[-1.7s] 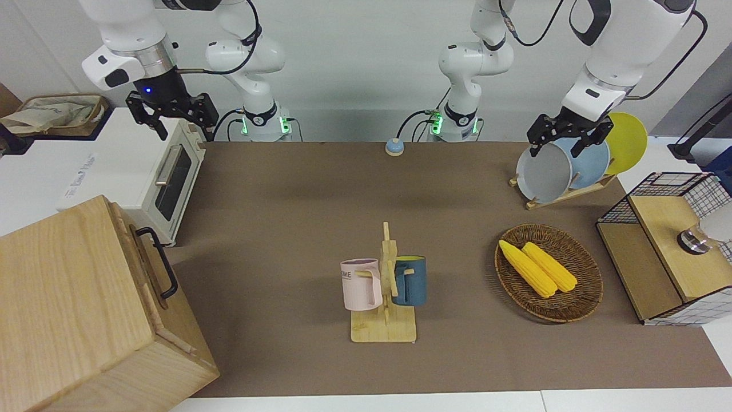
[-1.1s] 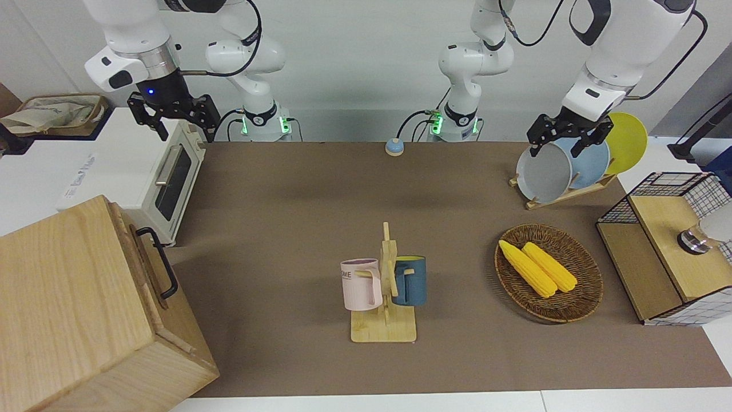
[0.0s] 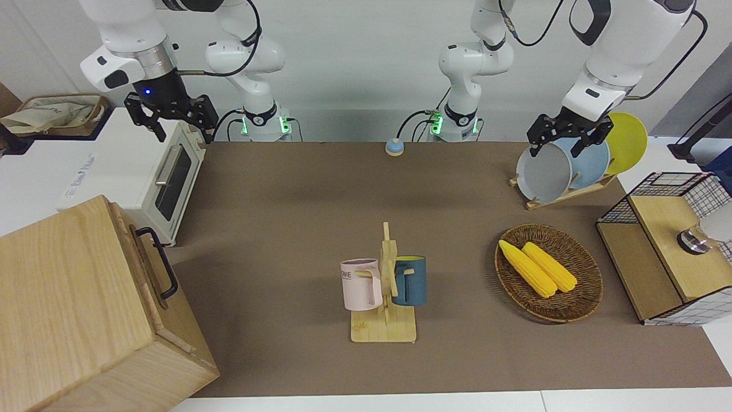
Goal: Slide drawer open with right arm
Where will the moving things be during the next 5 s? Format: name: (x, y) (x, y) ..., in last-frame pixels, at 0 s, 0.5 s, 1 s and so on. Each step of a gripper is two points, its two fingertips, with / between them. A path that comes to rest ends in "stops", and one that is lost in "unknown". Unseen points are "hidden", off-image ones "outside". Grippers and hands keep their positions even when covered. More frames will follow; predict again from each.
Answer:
left gripper: (161, 141)/(208, 143) (158, 160)/(207, 163) (163, 160)/(216, 168) (177, 160)/(224, 179) (186, 176)/(223, 199) (186, 193)/(218, 215) (184, 210)/(212, 230) (177, 226)/(202, 246) (159, 240)/(184, 261) (150, 256)/(171, 273) (150, 265)/(163, 276)

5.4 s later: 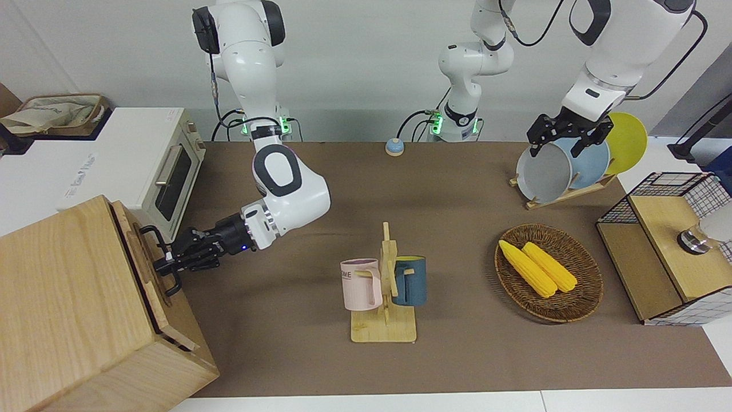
wooden drawer with black handle: (88, 304) (112, 294) (139, 280) (168, 266) (187, 257) (198, 251) (202, 249) stops
small green packet: hidden (142, 267) (168, 254) (197, 241) (217, 232) (230, 226) (234, 223) stops
left gripper: (154, 265)/(160, 272) (176, 254)/(182, 261) (205, 240)/(210, 247) (234, 227)/(239, 234) (255, 218)/(260, 225) (268, 212)/(272, 219) (275, 210)/(281, 222) (281, 208)/(289, 225) (289, 203)/(299, 224) (297, 192)/(318, 212) (284, 177)/(315, 192)

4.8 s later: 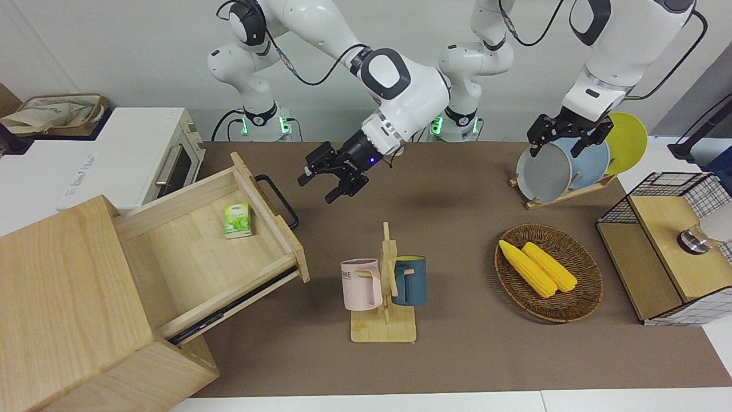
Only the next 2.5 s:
left gripper: (300, 183)/(327, 201) (260, 167)/(296, 178) (220, 150)/(264, 154) (186, 138)/(236, 136) (173, 141)/(222, 139) (160, 144)/(209, 142)

